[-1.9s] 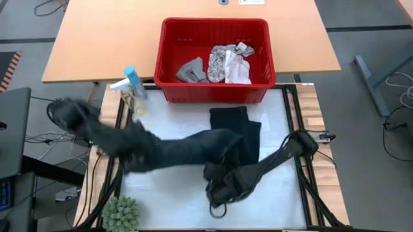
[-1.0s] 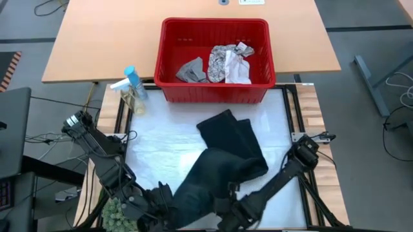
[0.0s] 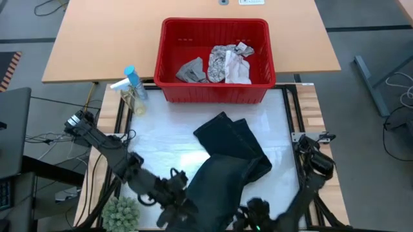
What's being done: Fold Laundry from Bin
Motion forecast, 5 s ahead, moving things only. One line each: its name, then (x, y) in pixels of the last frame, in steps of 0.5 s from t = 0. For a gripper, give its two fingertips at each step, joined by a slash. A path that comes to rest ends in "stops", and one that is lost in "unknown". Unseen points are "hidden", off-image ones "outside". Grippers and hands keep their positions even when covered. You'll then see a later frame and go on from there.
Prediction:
robot's left gripper: (198, 212)/(196, 222) (182, 179)/(176, 188) (178, 171)/(172, 179) (184, 157)/(181, 162) (187, 148)/(185, 153) (192, 146)/(193, 151) (203, 152)/(207, 159) (205, 157)/(210, 161) (205, 157)/(209, 158) (201, 156)/(205, 156) (201, 157)/(205, 158)
robot's right gripper: (233, 208)/(239, 204) (240, 198)/(247, 195) (246, 193)/(256, 190) (239, 192)/(247, 190) (244, 189)/(249, 188) (235, 184)/(240, 183) (226, 181)/(229, 180) (231, 185)/(231, 185) (234, 190)/(234, 190) stops

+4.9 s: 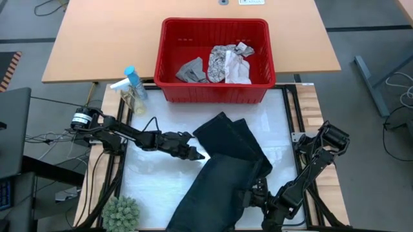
dark blue jeans: (220, 177) (220, 177) (221, 177) (221, 178) (217, 172) (216, 149) (214, 125) (209, 119) (208, 118) (208, 139) (206, 121)
robot's left gripper: (201, 157)/(205, 158) (201, 158)/(206, 159) (213, 167)/(216, 167) (224, 173)/(224, 173) (216, 161)/(216, 161) (199, 131)/(199, 131) (193, 94)/(193, 94) (192, 83)/(192, 83) (196, 86)/(196, 86) (193, 144)/(193, 144) (193, 81)/(194, 82)
robot's right gripper: (233, 191)/(234, 191) (234, 191)/(234, 191) (233, 193)/(233, 193) (233, 194)/(233, 194) (238, 183)/(239, 183) (243, 140)/(243, 140) (239, 101)/(239, 101) (231, 95)/(231, 94) (228, 95)/(229, 95) (226, 134)/(226, 133) (226, 81)/(226, 80)

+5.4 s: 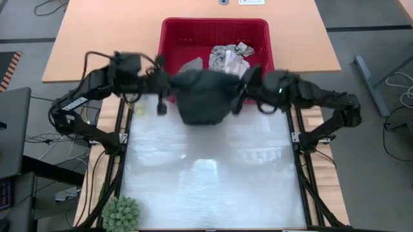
dark blue jeans: (204, 97) (202, 124) (201, 150) (199, 165) (197, 173) (196, 178) stops
robot's left gripper: (187, 89)/(187, 90) (185, 173)/(185, 174) (187, 198)/(187, 199) (184, 208)/(184, 208) (178, 213)/(178, 213) (176, 228)/(176, 229) stops
robot's right gripper: (224, 85)/(224, 84) (218, 168)/(218, 168) (223, 202)/(223, 197) (224, 212)/(226, 200) (232, 229)/(236, 221) (223, 217)/(228, 213) (212, 214)/(216, 212) (213, 228)/(217, 227) (215, 217)/(219, 217) (215, 213)/(220, 214) (213, 213)/(217, 215)

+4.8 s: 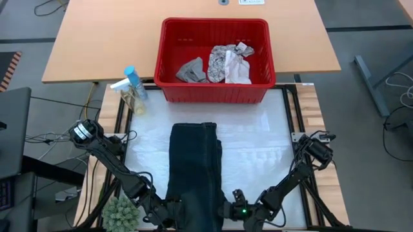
dark blue jeans: (196, 180) (196, 180) (196, 180) (196, 180) (194, 180) (194, 182) (194, 181) (194, 180) (194, 179) (194, 177) (192, 169)
robot's left gripper: (179, 229)/(178, 230) (179, 228)/(179, 229) (180, 228)/(179, 228) (180, 227)/(180, 228) (178, 231)/outside outside (177, 225)/outside (170, 216)/(176, 216) (177, 211)/(182, 211) (181, 205)/(181, 205) (168, 165)/(168, 165)
robot's right gripper: (212, 211)/(217, 213) (212, 211)/(217, 213) (210, 208)/(215, 211) (206, 204)/(209, 205) (204, 203)/(204, 203) (207, 205)/(208, 205) (208, 205)/(209, 205) (209, 205)/(209, 205) (207, 202)/(208, 203) (206, 200)/(206, 200) (218, 165)/(218, 164)

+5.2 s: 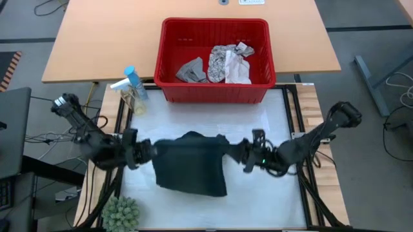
dark blue jeans: (190, 164) (191, 131) (189, 138) (188, 155) (191, 166) (194, 177) (192, 164) (191, 156) (191, 155) (194, 154) (197, 152)
robot's left gripper: (165, 146)/(165, 147) (170, 96)/(170, 96) (175, 88)/(175, 88) (182, 194)/(182, 194) (181, 225)/(181, 226) (179, 220)/(179, 221) (171, 172)/(171, 172) (170, 142)/(170, 143) (174, 137)/(174, 137) (175, 135)/(179, 140) (180, 133)/(184, 138)
robot's right gripper: (223, 148)/(223, 147) (220, 97)/(220, 97) (220, 78)/(220, 78) (212, 175)/(213, 175) (216, 218)/(217, 217) (224, 215)/(225, 215) (209, 166)/(210, 165) (205, 139)/(206, 139) (204, 137)/(205, 137) (204, 130)/(208, 128) (204, 126)/(212, 122)

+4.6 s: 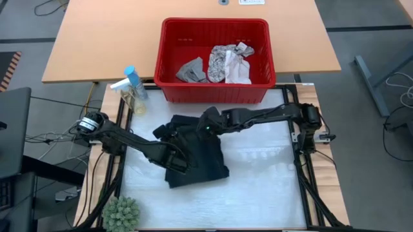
dark blue jeans: (194, 153) (198, 152) (200, 151) (201, 151) (201, 151) (200, 150) (198, 148) (197, 148) (199, 150) (200, 151) (202, 150)
robot's left gripper: (176, 134)/(180, 139) (179, 131)/(184, 138) (175, 132)/(182, 140) (171, 120)/(181, 126) (194, 133)/(197, 136) (192, 129)/(192, 129) (180, 128)/(180, 128) (190, 124)/(190, 124) (200, 148)/(200, 148) (197, 161)/(197, 161) (195, 139)/(195, 139)
robot's right gripper: (204, 127)/(208, 125) (204, 126)/(212, 122) (206, 126)/(213, 122) (213, 117)/(220, 112) (208, 131)/(212, 126) (207, 127)/(207, 127) (205, 131)/(206, 131) (207, 114)/(207, 114) (213, 149)/(213, 148) (217, 163)/(217, 162) (210, 140)/(210, 140)

